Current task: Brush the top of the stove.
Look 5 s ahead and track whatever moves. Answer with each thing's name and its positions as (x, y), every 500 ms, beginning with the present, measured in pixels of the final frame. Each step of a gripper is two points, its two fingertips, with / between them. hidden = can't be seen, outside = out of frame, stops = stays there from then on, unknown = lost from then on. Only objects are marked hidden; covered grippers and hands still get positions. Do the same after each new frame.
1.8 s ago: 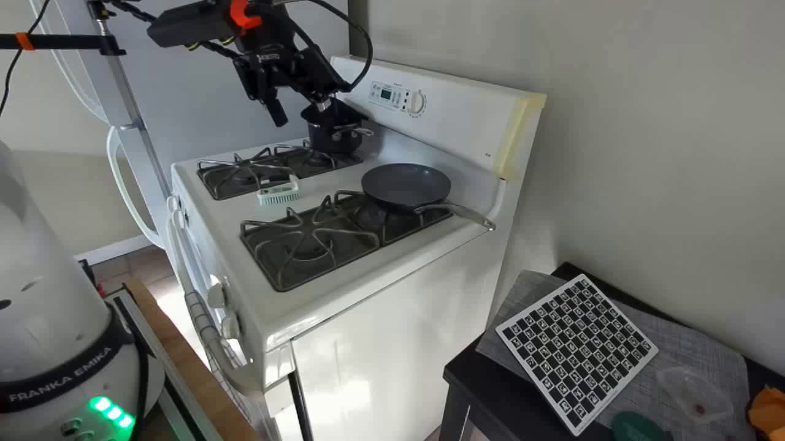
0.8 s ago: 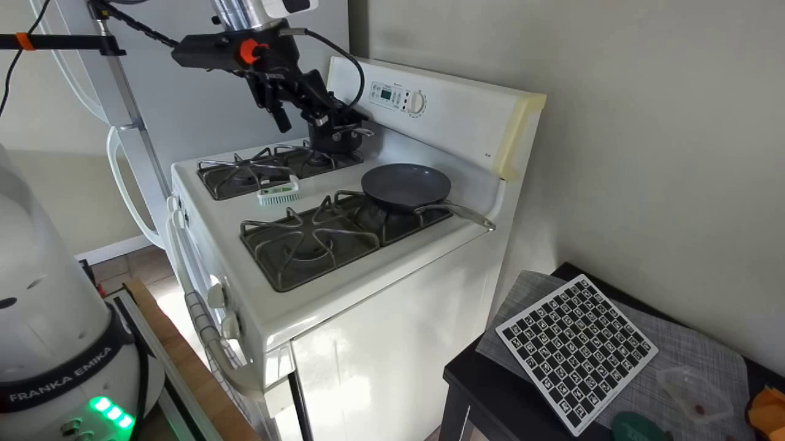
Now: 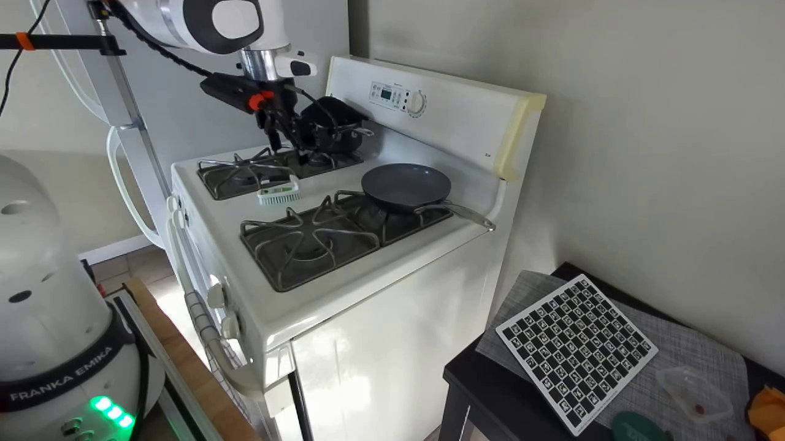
white and green scrub brush: (278, 191) (278, 191) (278, 191) (278, 191) (278, 191) (278, 191) (278, 191) (277, 190) (281, 187) (299, 165) (315, 133)
gripper: (304, 164)/(279, 151) (304, 168)/(279, 156) (302, 169)/(279, 156) (296, 172)/(279, 158) (297, 179)/(283, 164) (293, 182)/(286, 171) (291, 184)/(280, 169) (288, 181)/(285, 176) (290, 180)/(288, 177) (309, 157)/(306, 155) (325, 112)/(322, 111)

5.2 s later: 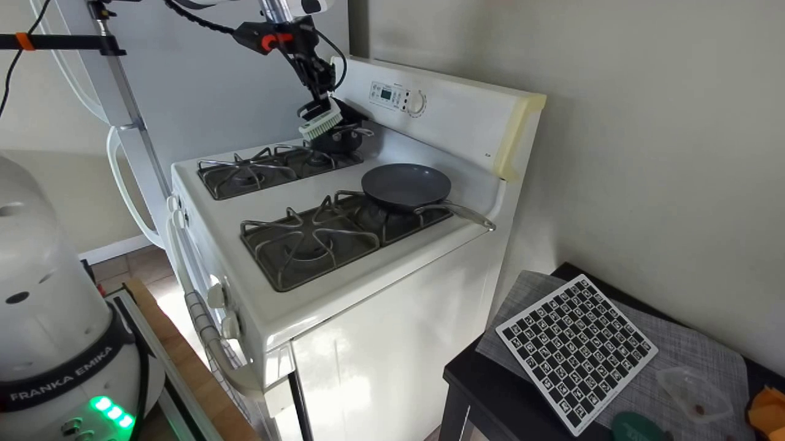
white and green scrub brush: (320, 120) (328, 119) (379, 90) (422, 74) (425, 74) (440, 76) (461, 77) (482, 78) (499, 79) (505, 86) (506, 88)
gripper: (326, 108)/(323, 106) (333, 108)/(330, 106) (388, 75)/(384, 74) (427, 57)/(422, 56) (431, 56)/(426, 55) (449, 57)/(444, 56) (468, 59)/(463, 57) (490, 60)/(485, 58) (508, 64)/(502, 62) (514, 71)/(509, 69) (514, 73)/(508, 71)

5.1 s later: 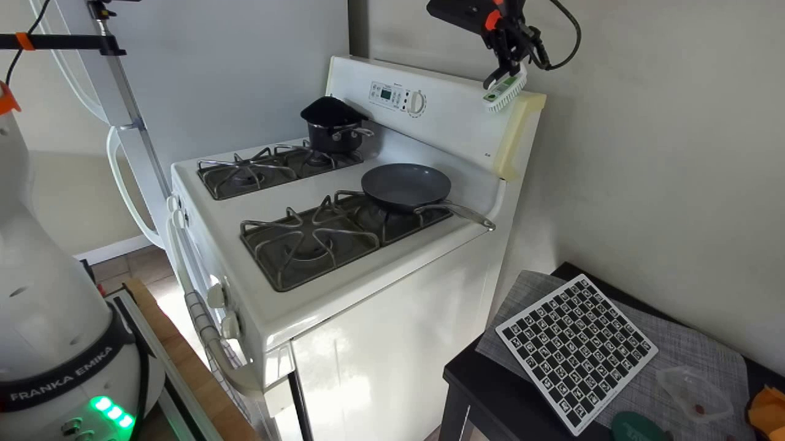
white and green scrub brush: (505, 88) (497, 87) (482, 83) (467, 81) (451, 78) (436, 78) (424, 75) (412, 71) (405, 62) (416, 37) (445, 31)
gripper: (513, 73)/(508, 71) (505, 72)/(500, 70) (490, 70)/(485, 67) (474, 68)/(469, 65) (458, 67)/(454, 64) (443, 66)/(439, 64) (431, 64)/(427, 61) (419, 61)/(415, 58) (412, 51)/(408, 49) (425, 21)/(421, 19) (455, 14)/(450, 12)

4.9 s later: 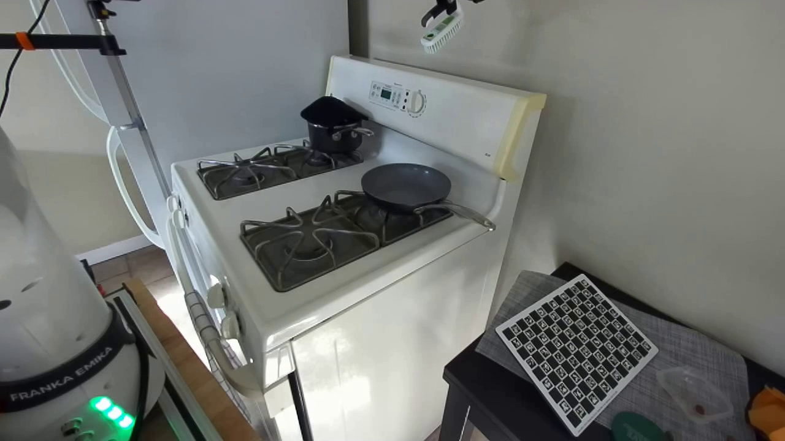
white and green scrub brush: (442, 28) (465, 51) (489, 74) (500, 85) (498, 87) (484, 86) (465, 83) (449, 80) (436, 77) (425, 75) (412, 70)
gripper: (451, 12)/(446, 10) (484, 35)/(478, 33) (501, 59)/(494, 57) (509, 72)/(503, 70) (508, 73)/(502, 71) (492, 72)/(486, 70) (471, 70)/(465, 68) (456, 68)/(451, 66) (444, 65)/(440, 63) (433, 62)/(429, 60) (421, 59)/(417, 57)

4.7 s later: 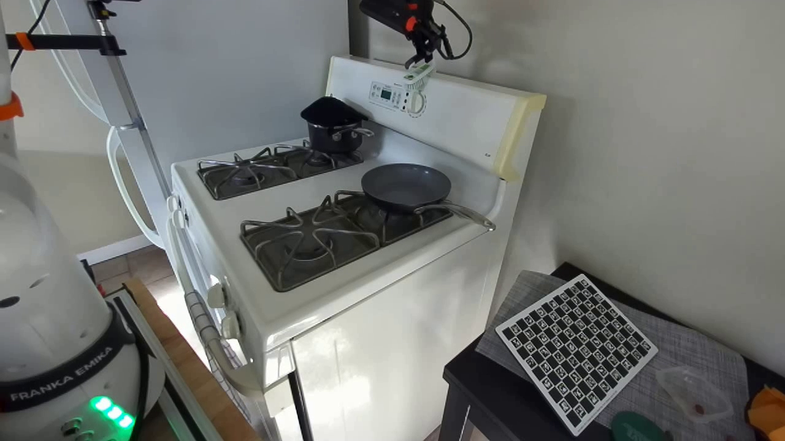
white and green scrub brush: (420, 74) (405, 68) (390, 62) (376, 56) (368, 51) (366, 52) (342, 58) (324, 76) (308, 99) (298, 124) (294, 139)
gripper: (428, 61)/(424, 58) (414, 58)/(410, 56) (403, 55)/(400, 53) (385, 43)/(381, 41) (378, 39)/(374, 37) (378, 39)/(374, 37) (353, 43)/(350, 40) (334, 65)/(331, 62) (317, 86)/(314, 83) (307, 116)/(304, 114) (306, 126)/(303, 123)

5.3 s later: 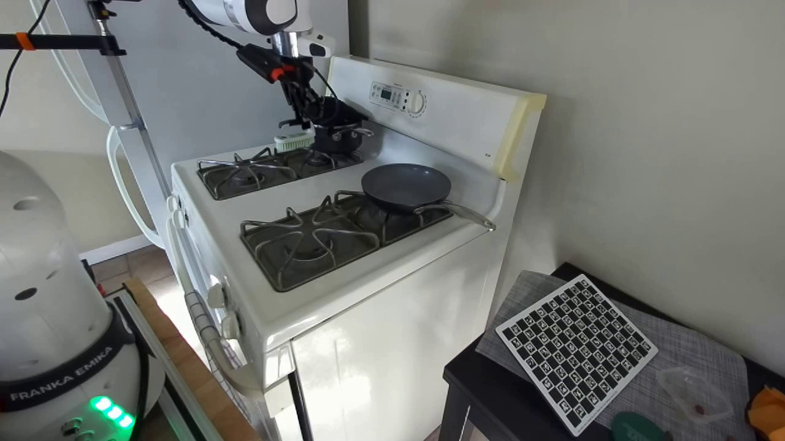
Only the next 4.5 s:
white and green scrub brush: (294, 141) (296, 158) (307, 171) (313, 181) stops
gripper: (306, 129)/(303, 126) (306, 149)/(303, 146) (319, 161)/(316, 159) (323, 171)/(320, 168) (324, 175)/(317, 169) (323, 163)/(307, 148) (316, 135)/(297, 124) (315, 98)/(292, 95) (318, 67)/(295, 68) (318, 65)/(295, 66)

